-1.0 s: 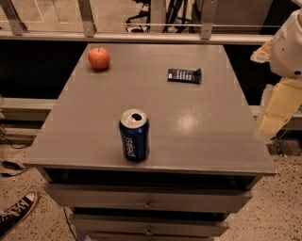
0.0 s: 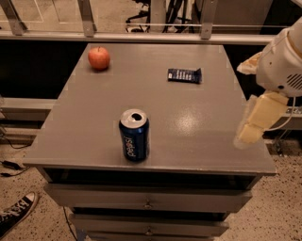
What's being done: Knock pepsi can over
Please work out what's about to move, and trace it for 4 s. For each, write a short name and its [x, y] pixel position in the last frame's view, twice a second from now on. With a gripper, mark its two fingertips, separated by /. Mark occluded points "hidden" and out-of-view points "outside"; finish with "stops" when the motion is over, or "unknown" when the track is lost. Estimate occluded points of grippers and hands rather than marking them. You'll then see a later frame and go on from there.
blue Pepsi can: [134, 135] [134, 135] [134, 135] [134, 135] [134, 135] [134, 133] [132, 126] [132, 116] [131, 103]
robot gripper with yellow fingers: [239, 145]/[238, 69] [211, 161]/[213, 86] [187, 174]/[190, 98] [165, 170]/[172, 99] [149, 161]/[160, 95] [138, 147]/[155, 88] [130, 129]/[153, 76] [126, 113]/[153, 65] [129, 101]/[159, 58]

